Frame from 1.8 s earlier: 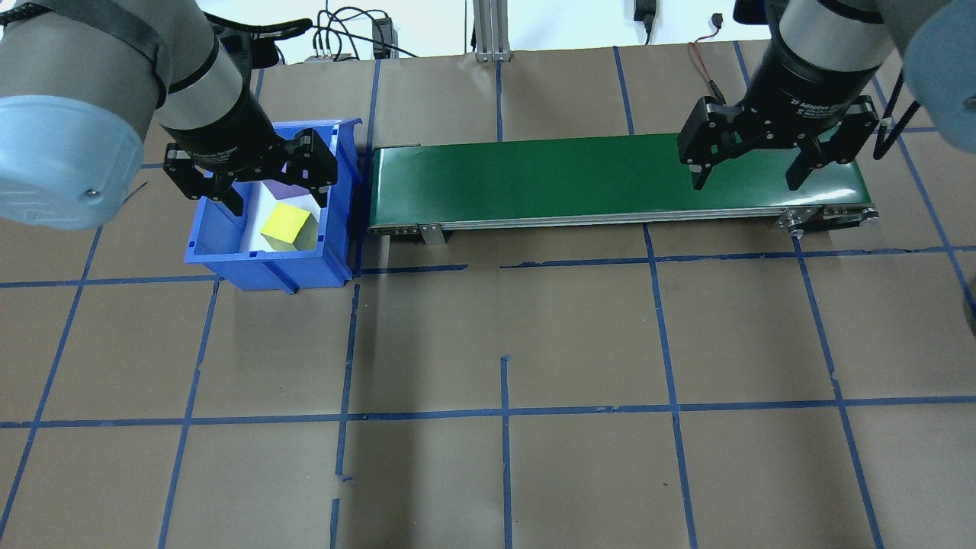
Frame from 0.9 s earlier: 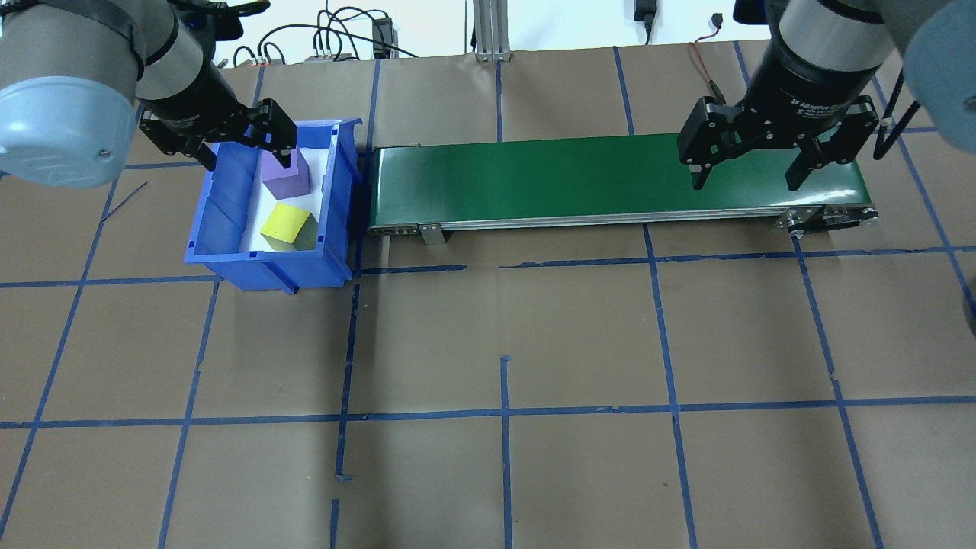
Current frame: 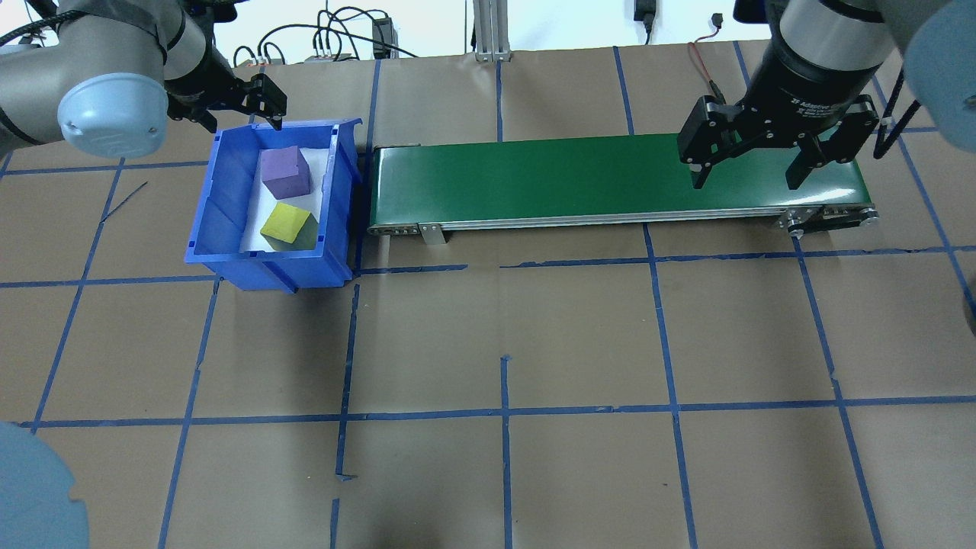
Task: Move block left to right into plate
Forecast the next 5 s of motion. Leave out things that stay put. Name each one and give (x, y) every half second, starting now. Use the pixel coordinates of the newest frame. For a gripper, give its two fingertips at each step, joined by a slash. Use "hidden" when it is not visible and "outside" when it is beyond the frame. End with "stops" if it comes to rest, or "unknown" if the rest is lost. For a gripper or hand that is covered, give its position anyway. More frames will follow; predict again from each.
purple block: (285, 172) (285, 172) (285, 172) (285, 172) (270, 134) (279, 84) (351, 93) (388, 139) (395, 164) (402, 175) (419, 177)
robot's left gripper: (222, 125)/(278, 123) (242, 142)/(294, 139) (254, 158)/(304, 155) (277, 176)/(303, 174) (277, 161)/(293, 160) (257, 76)/(279, 74) (354, 95)/(377, 91) (387, 149)/(408, 146) (381, 175)/(419, 170) (365, 162)/(422, 153) (354, 135)/(413, 122)

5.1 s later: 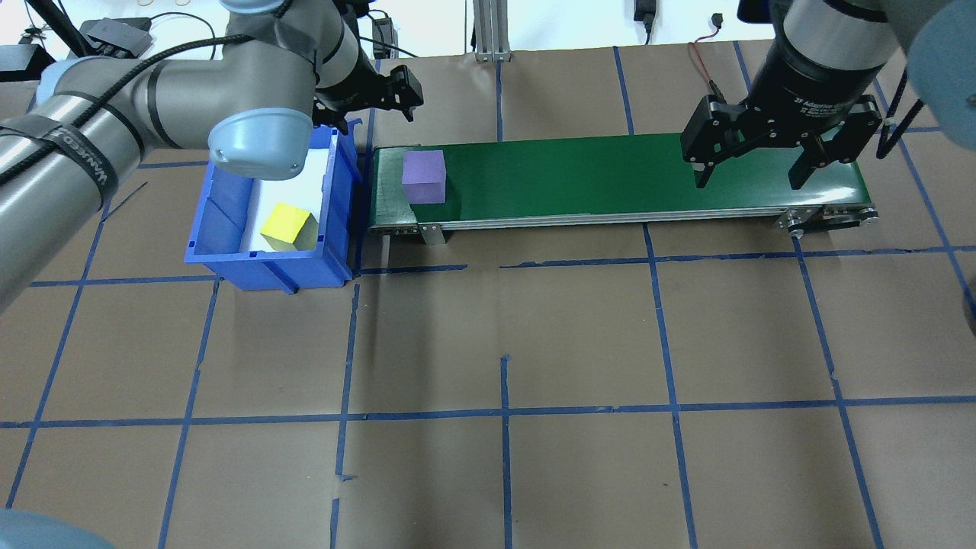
purple block: (424, 177) (447, 176) (468, 174) (482, 174) (502, 173) (528, 172) (549, 170) (570, 169) (591, 168) (611, 168) (631, 167)
yellow block: (287, 227) (287, 227) (287, 227) (287, 227) (287, 227) (287, 227) (287, 227) (287, 227) (287, 227) (285, 219) (284, 135)
robot's left gripper: (344, 120)/(405, 108) (209, 93)/(275, 87) (211, 156)/(271, 158) (235, 179)/(284, 183) (247, 193)/(288, 200) (254, 206)/(297, 213) (259, 212)/(300, 218) (264, 221)/(305, 227) (271, 232)/(308, 237) (276, 226)/(302, 230) (260, 144)/(290, 149)
robot's right gripper: (701, 182)/(790, 184) (704, 181)/(792, 183) (707, 179)/(795, 181) (707, 178)/(795, 180) (707, 178)/(795, 180) (707, 177)/(795, 180) (706, 177)/(794, 179) (706, 177)/(794, 179) (706, 177)/(794, 179) (732, 156)/(819, 158) (783, 122)/(853, 129)

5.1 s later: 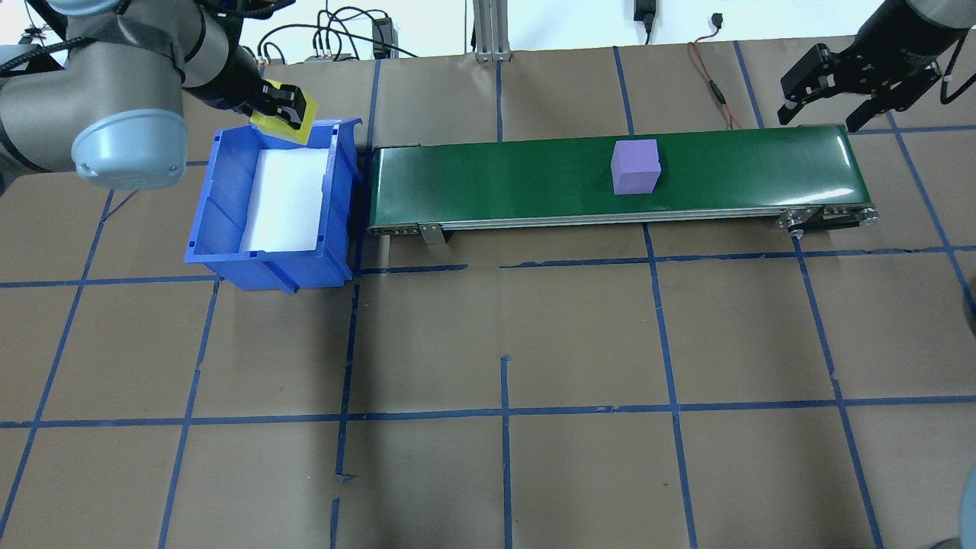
purple block: (636, 166) (655, 165) (669, 165) (692, 164) (715, 163) (735, 161) (755, 160) (780, 161) (828, 166) hidden hidden
yellow block: (284, 113) (353, 114) (382, 132) (407, 159) (428, 172) (446, 169) (466, 168) (486, 168) (501, 166) (526, 165) (546, 164)
robot's left gripper: (265, 122)/(297, 128) (334, 110)/(367, 114) (377, 145)/(409, 148) (369, 153)/(423, 157) (363, 145)/(418, 149) (299, 114)/(366, 118) (220, 162)/(299, 165) (214, 189)/(295, 192) stops
robot's right gripper: (783, 120)/(849, 127) (759, 120)/(813, 130) (737, 122)/(785, 133) (729, 130)/(775, 142) (726, 136)/(771, 148) (727, 138)/(773, 151) (734, 146)/(781, 156) (765, 169)/(781, 171) (850, 175)/(866, 174) outside outside

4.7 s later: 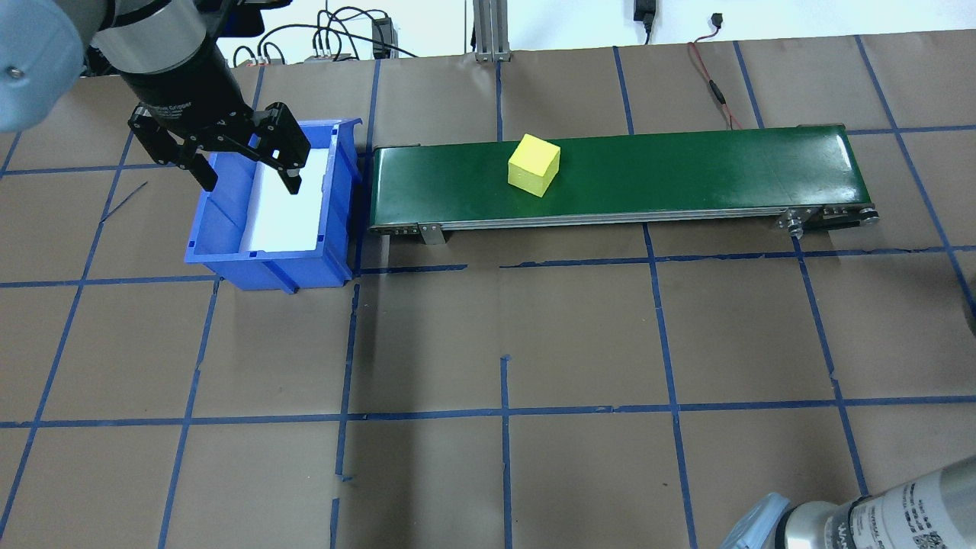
yellow block: (534, 165) (553, 164) (574, 163) (595, 162) (608, 162) (634, 160) (656, 159) (673, 159) (697, 157) (715, 156) (743, 161)
robot's right gripper: outside outside outside outside (856, 148)/(914, 159) (773, 114)/(823, 139) (731, 99)/(779, 128) (703, 105)/(749, 135) (696, 113)/(742, 142) (695, 130)/(735, 153) (731, 158)/(757, 165)

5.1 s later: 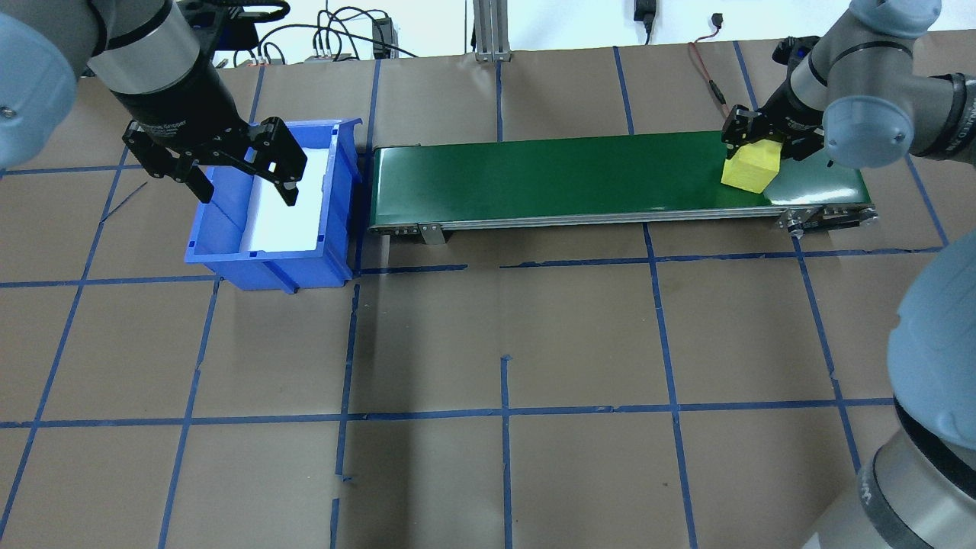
yellow block: (752, 163) (868, 185) (974, 281) hidden hidden hidden hidden hidden hidden hidden hidden
robot's right gripper: (741, 159)/(768, 165) (872, 195)/(904, 197) outside outside outside outside outside outside (809, 177)/(903, 168) (685, 191)/(778, 184) (680, 195)/(772, 187)

